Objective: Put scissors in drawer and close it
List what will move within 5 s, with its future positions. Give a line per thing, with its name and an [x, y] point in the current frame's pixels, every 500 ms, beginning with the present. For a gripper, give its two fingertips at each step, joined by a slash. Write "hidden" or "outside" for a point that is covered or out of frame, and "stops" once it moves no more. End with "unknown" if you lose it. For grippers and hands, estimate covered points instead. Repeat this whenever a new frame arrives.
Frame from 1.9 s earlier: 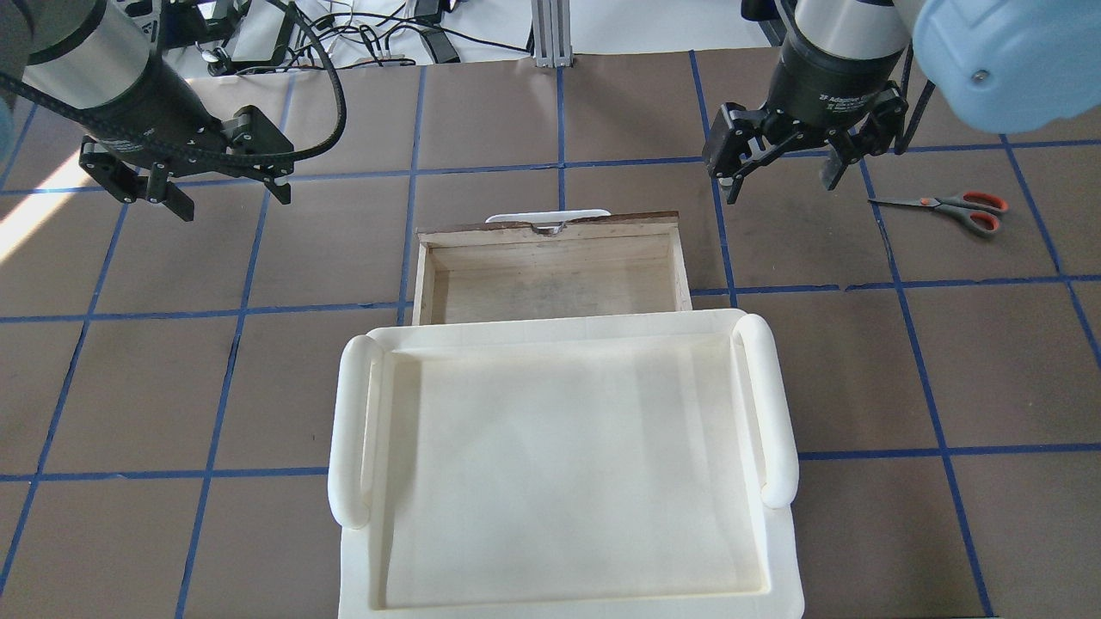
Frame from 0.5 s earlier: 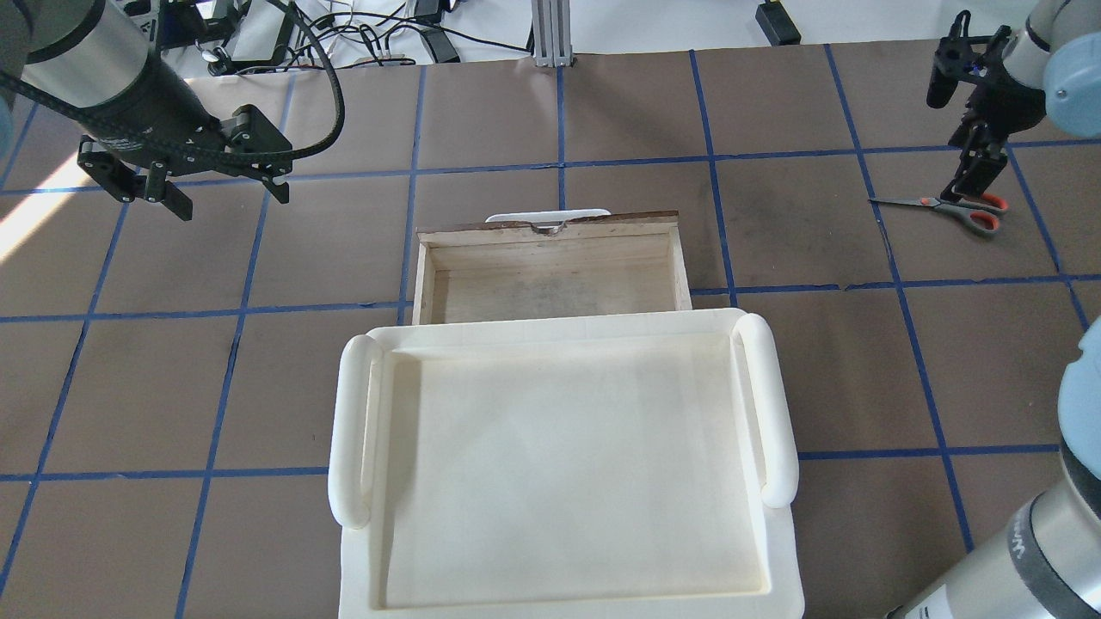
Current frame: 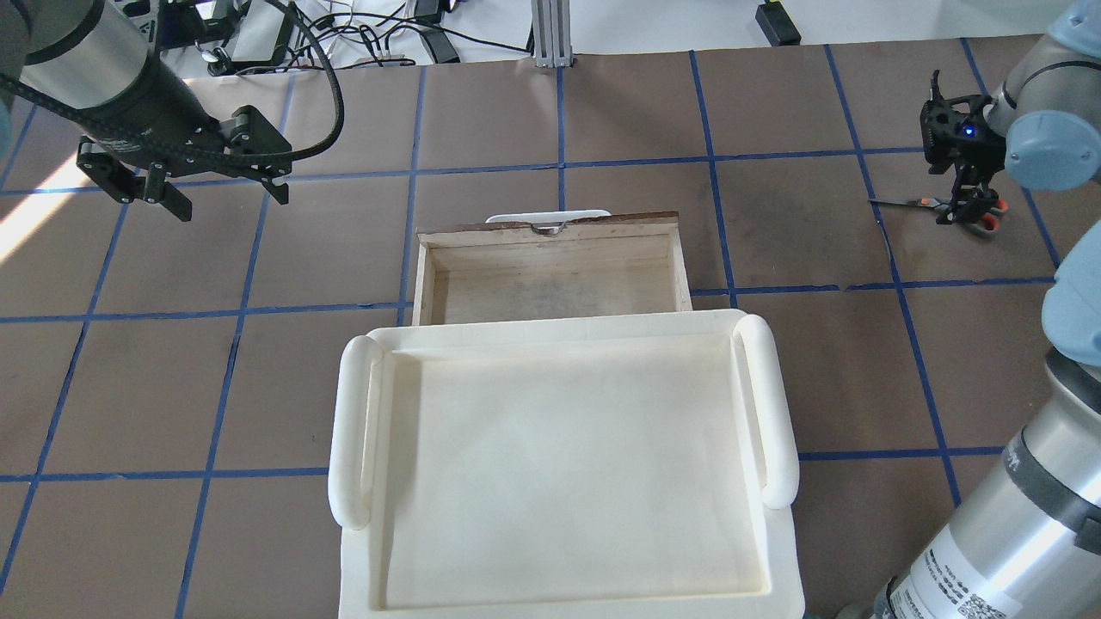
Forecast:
scissors with orange-grey handles: [951, 208] [951, 208] [951, 208] [951, 213] [958, 204] [966, 194] [970, 163] [929, 120] [785, 129] [634, 188] [575, 236]
robot's right gripper: [948, 215]/[942, 168] [950, 223]/[942, 177] [953, 231]/[945, 189] [953, 226]/[948, 197] [955, 211]/[955, 207] [960, 205]/[959, 201] [968, 178]/[967, 173] [909, 131]/[909, 126] [766, 140]/[768, 134] [628, 206]/[630, 199] [572, 254]/[574, 247]

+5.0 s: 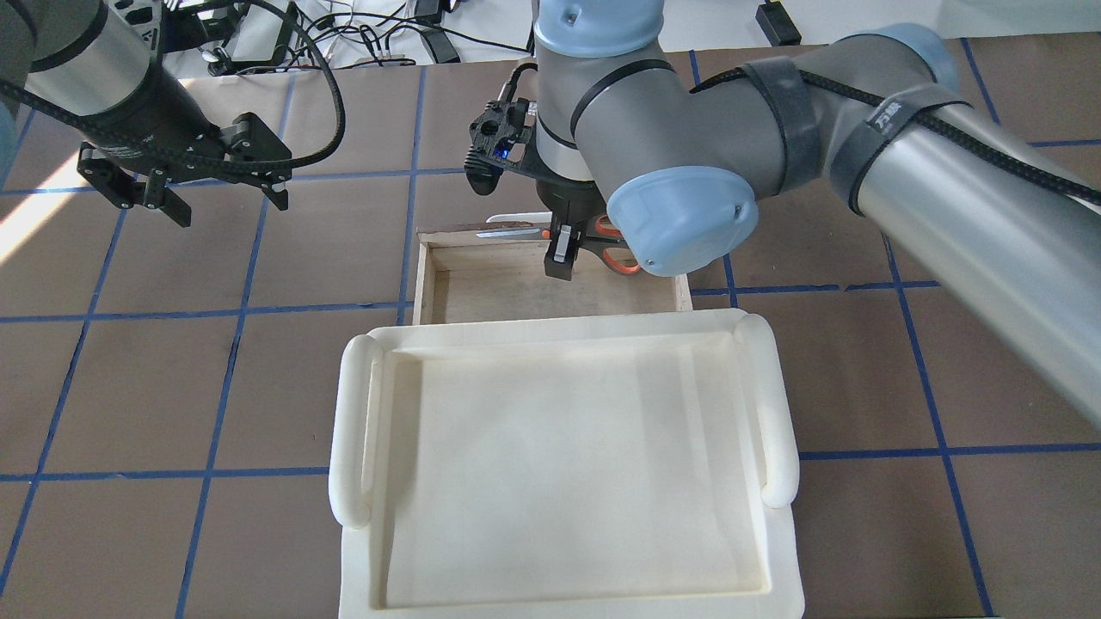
scissors with orange-grey handles: [571, 239] [552, 258] [547, 272] [549, 277] [547, 278] [542, 282] [540, 284] [540, 296] [541, 310] stops
robot's left gripper: [190, 220]/[280, 204] [189, 220]/[279, 205] [190, 222]/[280, 207] [189, 230]/[280, 215] [190, 238]/[281, 223] [186, 243]/[277, 227] [180, 243]/[273, 227] [177, 245]/[270, 229] [175, 246]/[267, 229] [184, 240]/[274, 224] [208, 197]/[295, 185]
robot's right gripper: [569, 255]/[571, 249] [546, 274]/[547, 268] [549, 289]/[550, 283] [553, 291]/[554, 285] [551, 291]/[551, 285] [546, 295]/[547, 289] [545, 298]/[546, 292] [542, 308]/[547, 284] [532, 303]/[544, 241] [543, 246]/[560, 177] [620, 199]/[666, 133]

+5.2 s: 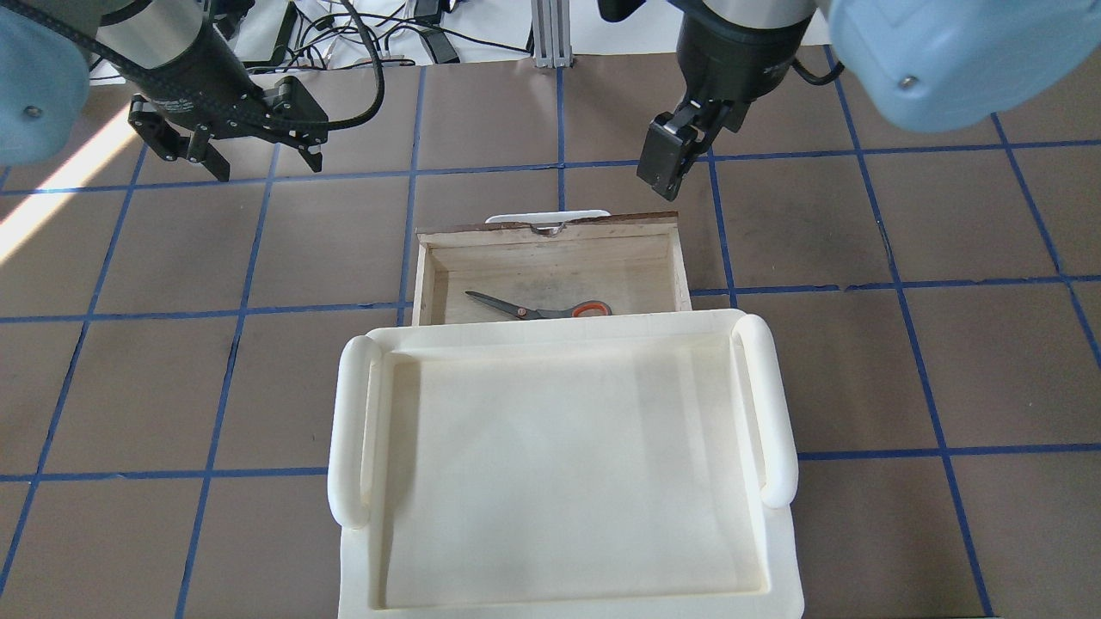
wooden drawer with white handle: [552, 284] [552, 284] [552, 284] [552, 284] [552, 284] [552, 284] [552, 285] [552, 292] [552, 301] [553, 315] [554, 331]
robot's left gripper: [228, 177]/[314, 167] [305, 141]/[384, 138] [385, 149]/[456, 144] [439, 174]/[503, 164] [457, 202]/[517, 192] [461, 223]/[522, 215] [459, 235]/[521, 226] [457, 242]/[521, 233] [455, 247]/[519, 238] [452, 256]/[518, 248] [457, 273]/[524, 266]
robot's right gripper: [667, 192]/[728, 130] [761, 182]/[852, 150] [771, 155]/[867, 127] [769, 163]/[863, 136] [772, 194]/[862, 168] stops

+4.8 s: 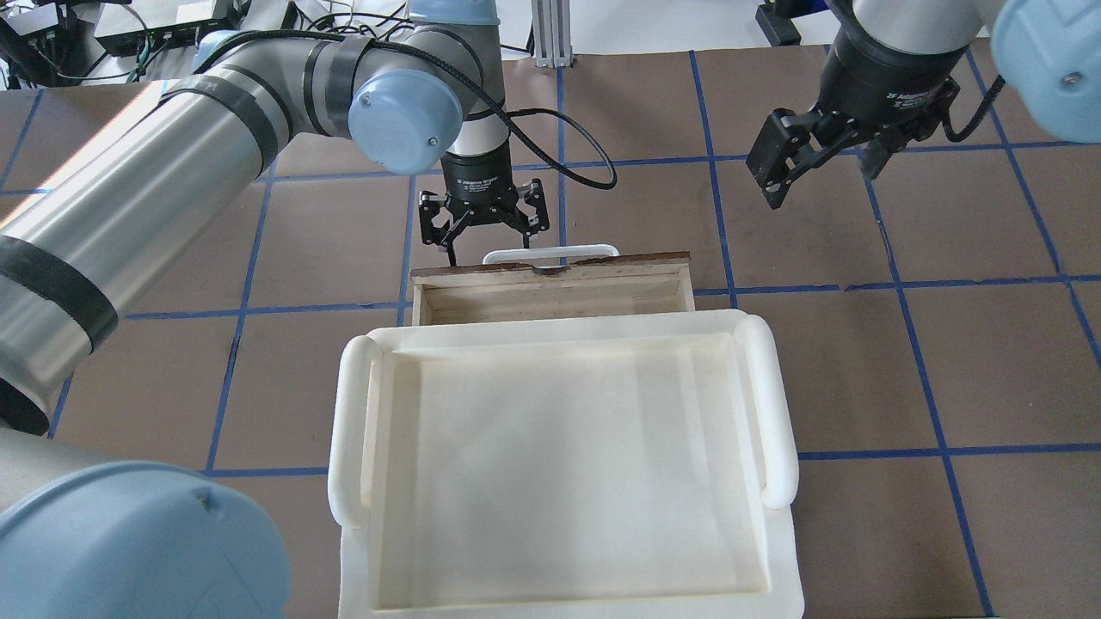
wooden drawer with white handle: [554, 323] [554, 340] [554, 357] [554, 371] [554, 386] hidden hidden hidden hidden hidden hidden
robot's left gripper: [454, 265]/[521, 257] [458, 281]/[527, 274] [456, 291]/[526, 285] [455, 308]/[526, 302] [455, 320]/[526, 317] [453, 327]/[525, 324] [456, 335]/[529, 334] [457, 336]/[530, 335] [450, 281]/[522, 275] [371, 176]/[443, 166] [234, 117]/[316, 112]
robot's right gripper: [774, 200]/[862, 173] [773, 200]/[862, 174] [773, 200]/[862, 174] [783, 194]/[873, 171] [792, 193]/[886, 173] [790, 201]/[882, 182] stops

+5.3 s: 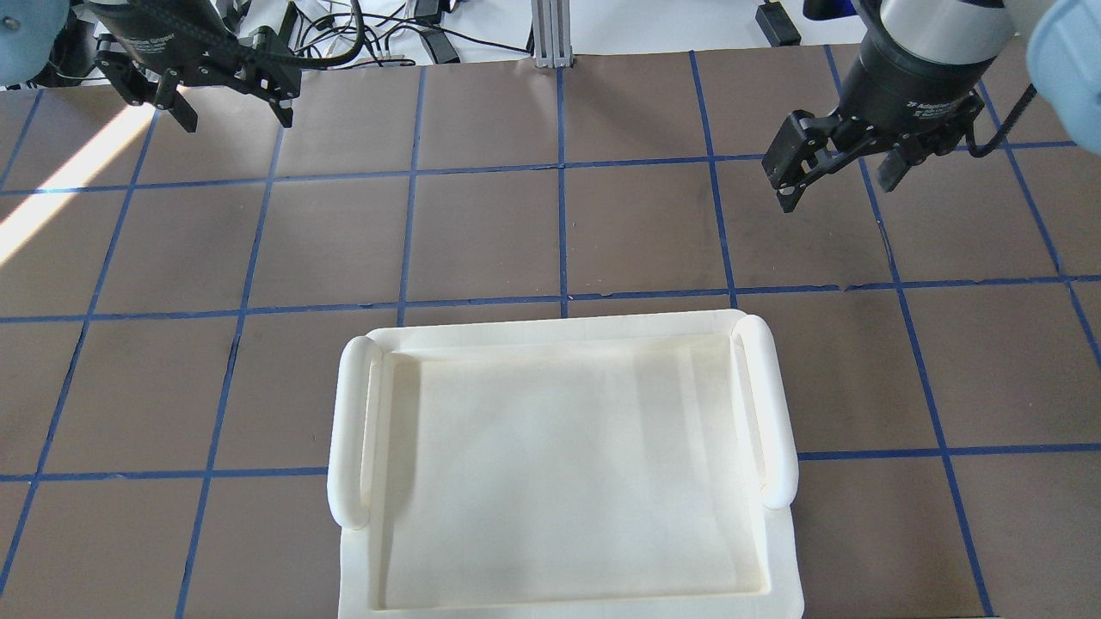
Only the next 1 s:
robot's left gripper: [197, 125]/[286, 121] [192, 148]/[282, 138] [174, 154]/[264, 144]

